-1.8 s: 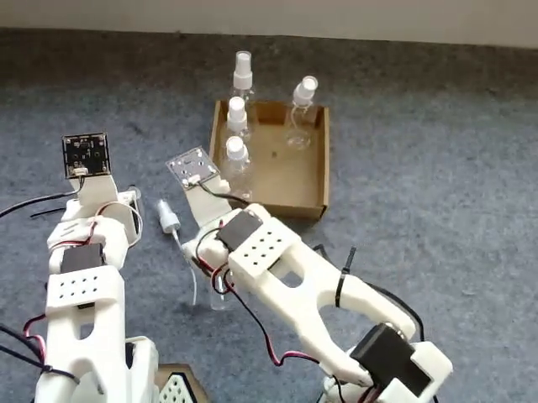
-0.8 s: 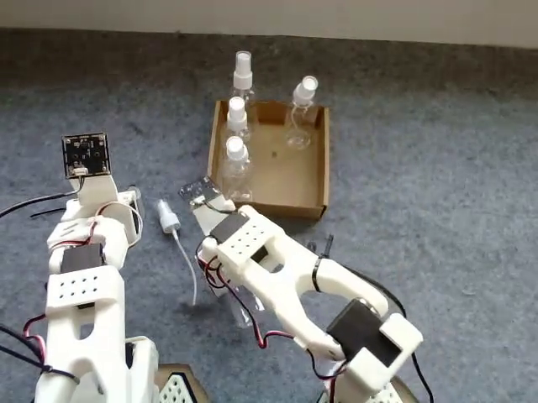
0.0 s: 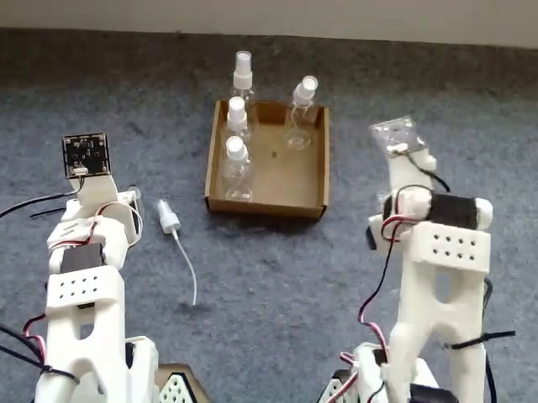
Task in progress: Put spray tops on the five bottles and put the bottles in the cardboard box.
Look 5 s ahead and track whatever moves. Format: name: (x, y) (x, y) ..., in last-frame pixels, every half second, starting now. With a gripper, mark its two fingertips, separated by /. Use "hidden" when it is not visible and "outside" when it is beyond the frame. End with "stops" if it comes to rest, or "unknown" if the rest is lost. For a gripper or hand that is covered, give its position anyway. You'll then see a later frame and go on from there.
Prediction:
clear plastic bottle: hidden (406, 282) (407, 278) hidden hidden (403, 225) (330, 238) (307, 259) (304, 264) (302, 265) (296, 267)
white spray top with tube: (175, 234) (175, 234) (175, 234) (175, 234) (175, 234) (175, 234) (175, 234) (175, 234) (175, 234) (175, 234) (178, 217)
left gripper: (127, 190)/(134, 187) (128, 191)/(134, 189) (128, 191)/(134, 189) (128, 191)/(134, 189) (128, 191)/(134, 189) (133, 193)/(140, 190) (130, 186)/(139, 183) (133, 197)/(156, 191) (141, 204)/(168, 199) (151, 210)/(177, 206) (161, 194)/(189, 192)
right gripper: (380, 245)/(419, 246) (388, 271)/(422, 276) (390, 265)/(424, 270) (391, 253)/(426, 259) (385, 257)/(421, 263) (380, 207)/(422, 211) (308, 231)/(348, 222) (282, 253)/(322, 239) (278, 257)/(318, 243) (275, 259)/(315, 244) (269, 260)/(308, 244)

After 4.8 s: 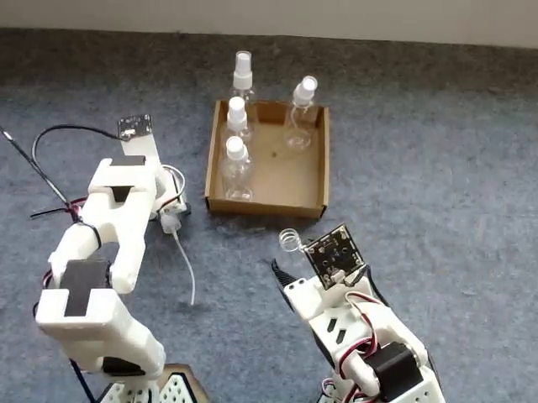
clear plastic bottle: (300, 266) (290, 268) (279, 269) (270, 259) (273, 242) (277, 234) stops
white spray top with tube: (175, 234) (182, 191) (189, 147) (236, 133) (279, 125) (301, 114) (306, 115) (290, 162) (277, 200) (276, 207) (277, 206)
left gripper: (156, 213)/(183, 210) (169, 165)/(198, 165) (182, 116)/(212, 120) (234, 100)/(265, 108) (277, 90)/(310, 102) (299, 80)/(332, 90) (307, 80)/(339, 91) (290, 135)/(317, 146) (273, 180)/(298, 195) (261, 171)/(292, 191) (267, 151)/(298, 172)
right gripper: (273, 259)/(314, 244) (263, 262)/(301, 244) (254, 264)/(288, 244) (245, 254)/(278, 233) (247, 236)/(280, 214) (249, 229)/(286, 205) stops

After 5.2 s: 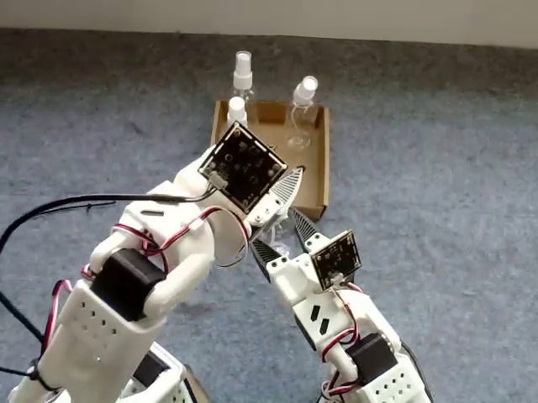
clear plastic bottle: (277, 234) (277, 236) (276, 234) (275, 236) (283, 228) (316, 198) (315, 166) (303, 152) (292, 165) stops
white spray top with tube: (277, 206) hidden (275, 206) (274, 208) (284, 200) (323, 169) (323, 131) (308, 118) (295, 134) stops
left gripper: (275, 147)/(303, 167) (274, 175)/(300, 196) (269, 139)/(298, 160) (253, 157)/(273, 168) (181, 131)/(211, 144) (127, 170)/(136, 167) (134, 188)/(141, 185) (137, 195)/(144, 192) stops
right gripper: (249, 228)/(288, 206) (250, 231)/(289, 208) (249, 230)/(287, 205) (249, 231)/(285, 208) (258, 219)/(297, 202) (291, 183)/(337, 177) (292, 151)/(336, 144) (281, 135)/(321, 128) (272, 152)/(309, 144) (271, 154)/(307, 147) (273, 150)/(309, 142)

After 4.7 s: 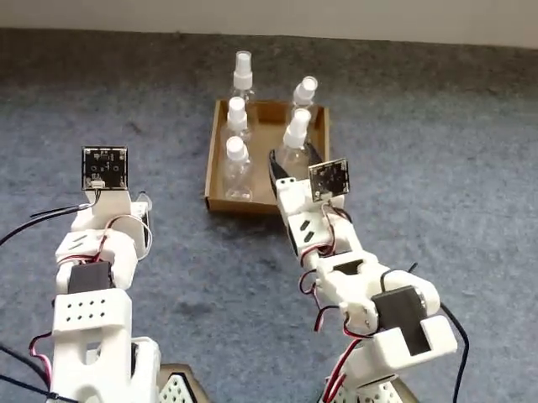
clear plastic bottle: (293, 165) (294, 166) (295, 166) (298, 163) (301, 165) (302, 170) (303, 176) stops
white spray top with tube: (296, 134) (298, 135) (300, 135) (303, 133) (306, 134) (308, 139) (310, 144) stops
left gripper: (137, 195)/(144, 192) (137, 195)/(144, 192) (137, 195)/(144, 192) (137, 195)/(144, 192) (137, 195)/(144, 192) (137, 195)/(144, 192) (137, 195)/(144, 192) (137, 195)/(144, 192) (126, 196)/(134, 193) (129, 221)/(136, 218) (145, 259)/(152, 257)
right gripper: (272, 150)/(308, 143) (274, 150)/(310, 142) (275, 150)/(311, 141) (278, 147)/(314, 139) (280, 149)/(318, 140) (282, 142)/(324, 134) (284, 134)/(331, 125) (291, 117)/(343, 106) (305, 157)/(332, 151) (333, 203)/(341, 202) (368, 224)/(376, 226)

